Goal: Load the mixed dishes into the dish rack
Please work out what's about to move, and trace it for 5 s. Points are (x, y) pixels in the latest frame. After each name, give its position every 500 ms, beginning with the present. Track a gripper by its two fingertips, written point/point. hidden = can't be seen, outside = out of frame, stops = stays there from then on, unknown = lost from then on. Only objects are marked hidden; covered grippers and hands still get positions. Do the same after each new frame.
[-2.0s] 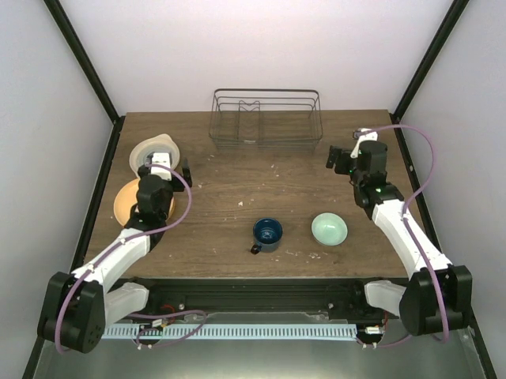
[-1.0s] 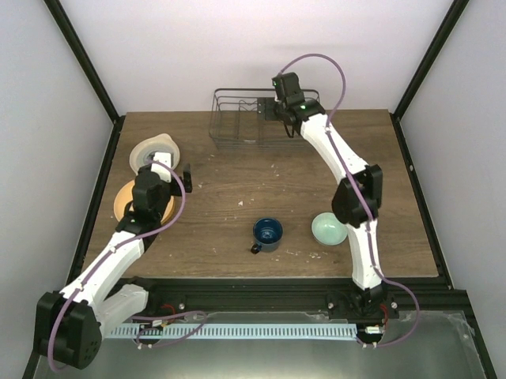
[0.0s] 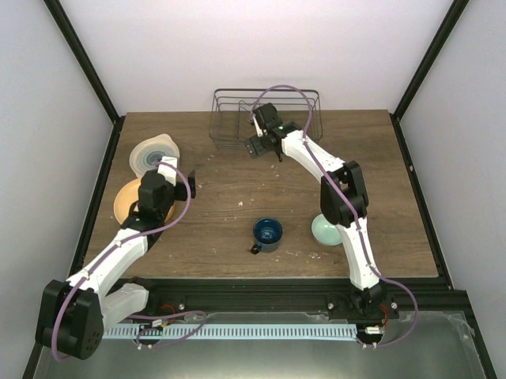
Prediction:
black wire dish rack: (266, 121) (266, 121) (266, 121) (266, 122) (266, 122) (267, 122) (267, 122) (267, 122) (269, 124) (266, 130) (267, 135)
robot's left gripper: (164, 168)/(194, 171) (165, 169)/(195, 173) (166, 169)/(195, 173) (168, 150)/(197, 152) (171, 130)/(199, 129) (177, 130)/(203, 130) (188, 119)/(214, 120) (200, 127)/(224, 129) (200, 129)/(225, 130) (199, 138)/(224, 139) (197, 145)/(222, 147)
robot's right gripper: (253, 148)/(277, 137) (256, 148)/(279, 134) (257, 153)/(278, 137) (280, 117)/(308, 108) (317, 123)/(344, 122) (309, 132)/(335, 131) (308, 132)/(334, 131) (307, 132)/(333, 131) (307, 142)/(333, 141) (309, 147)/(335, 146) (308, 156)/(334, 154)

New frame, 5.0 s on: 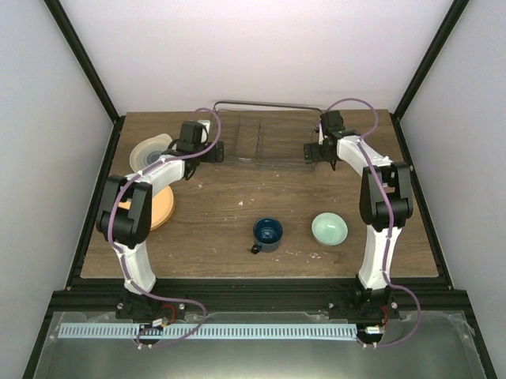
black wire dish rack: (267, 135) (266, 140) (265, 144) (265, 144) (263, 147) (260, 152) (256, 157) stops
robot's left gripper: (196, 146)/(222, 148) (195, 150)/(220, 152) (197, 130)/(223, 131) (191, 136)/(216, 137) (195, 146)/(219, 147) (198, 157)/(222, 159) (191, 170)/(217, 171) (183, 167)/(210, 167) (179, 145)/(210, 148) (231, 196)/(255, 210) (245, 216)/(266, 232)
robot's right gripper: (307, 157)/(333, 155) (304, 166)/(330, 163) (309, 163)/(336, 160) (310, 153)/(338, 150) (315, 145)/(345, 142) (315, 147)/(346, 144) (314, 151)/(343, 149) (314, 152)/(344, 150) (310, 156)/(341, 152) (314, 169)/(345, 167) (318, 174)/(351, 173)

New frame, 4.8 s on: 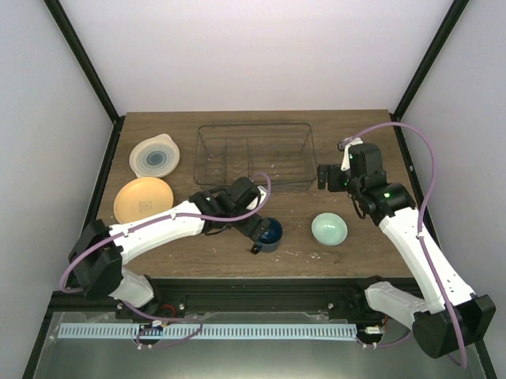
dark blue mug: (267, 235) (266, 233) (260, 214) (253, 194) (256, 180) (269, 182) (277, 185) (281, 184) (280, 184) (279, 185) (283, 172)
robot's left gripper: (244, 210)/(266, 228) (252, 225)/(264, 235) (263, 230)/(264, 231) (249, 204)/(250, 204) (249, 170)/(250, 170) (260, 170)/(260, 170) (272, 178)/(272, 178) (277, 176)/(277, 176) (279, 176)/(279, 176) (278, 178)/(278, 178) (266, 181)/(267, 181)
robot's right gripper: (318, 169)/(350, 168) (319, 174)/(351, 174) (320, 177)/(352, 177) (309, 187)/(338, 184) (285, 209)/(297, 197) (284, 213)/(286, 199) (281, 213)/(282, 202) (279, 211)/(280, 204) (280, 208)/(280, 206) (279, 207)/(279, 206) (280, 200)/(281, 199)

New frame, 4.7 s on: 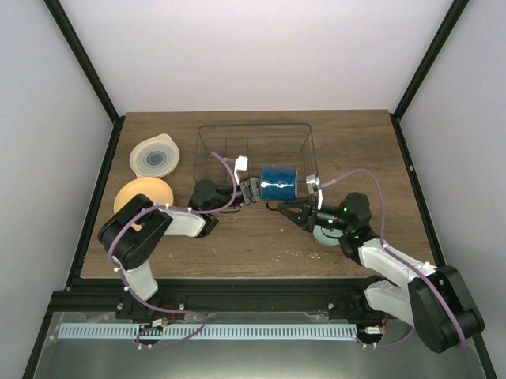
dark blue mug: (278, 185) (285, 165) (292, 145) (297, 132) (295, 138) hidden hidden hidden hidden hidden hidden
robot's left gripper: (277, 179)/(278, 180) (261, 182)/(263, 181) (246, 173)/(258, 176) (216, 173)/(239, 177) (204, 182)/(229, 187) (203, 186)/(228, 191) (203, 187)/(228, 193) (204, 188)/(229, 194) (204, 188)/(228, 194) (204, 189)/(229, 195) (231, 196)/(254, 207)
robot's right gripper: (278, 206)/(279, 205) (281, 197)/(282, 196) (287, 178)/(289, 178) (292, 151)/(294, 151) (285, 153)/(288, 154) (289, 155)/(292, 157) (286, 163)/(289, 164) (284, 162)/(288, 163) (281, 157)/(290, 159) (270, 152)/(285, 155) (311, 150)/(333, 154)

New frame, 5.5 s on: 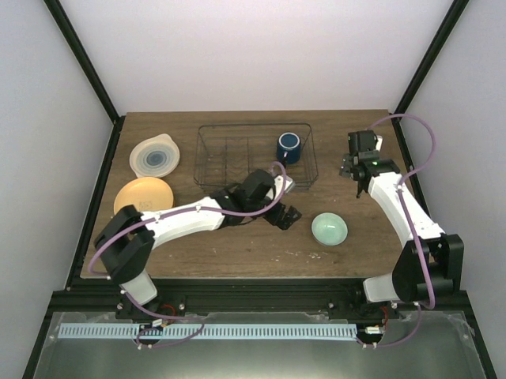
pale green bowl: (329, 229) (329, 229) (329, 229) (325, 231) (313, 238) (275, 208) (262, 195) (265, 194) (270, 195) stops
robot's left gripper: (279, 201)/(300, 216) (297, 213)/(317, 230) (306, 212)/(325, 228) (312, 221)/(316, 224) (309, 228)/(310, 229) (269, 201)/(270, 202) (256, 188)/(257, 188) (264, 185)/(264, 185) (271, 191)/(271, 191) (272, 187)/(272, 187) (275, 189)/(275, 189)
robot's right gripper: (351, 165)/(375, 170) (360, 164)/(386, 170) (364, 159)/(391, 166) (363, 161)/(390, 168) (354, 162)/(381, 169) (331, 166)/(354, 168) (302, 185)/(313, 179) (286, 208)/(289, 194) (283, 211)/(283, 194) stops

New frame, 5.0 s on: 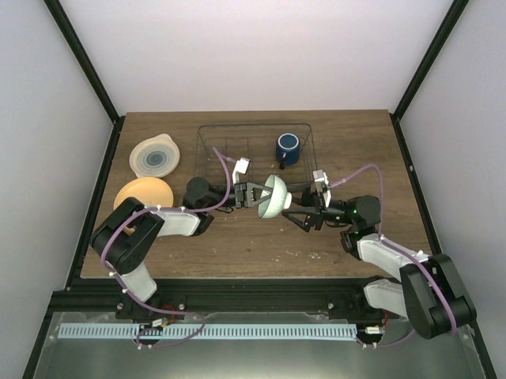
pale green bowl: (274, 197) (274, 197) (274, 197) (274, 196) (274, 195) (274, 194) (273, 193) (277, 186) (282, 174) (287, 142) (292, 158)
robot's left gripper: (276, 190)/(275, 190) (276, 190)/(276, 190) (276, 190)/(275, 190) (276, 191)/(275, 191) (276, 191)/(276, 191) (276, 191)/(275, 191) (273, 193)/(272, 193) (257, 193)/(257, 191) (240, 170)/(253, 175) (220, 179)/(241, 185) (207, 183)/(231, 189)
robot's right gripper: (283, 212)/(282, 194) (283, 211)/(282, 194) (283, 211)/(283, 193) (283, 210)/(283, 193) (283, 206)/(283, 194) (283, 206)/(283, 195) (282, 201)/(284, 191) (287, 196)/(291, 187) (290, 179)/(297, 173) (291, 148)/(303, 146) (295, 163)/(308, 162)

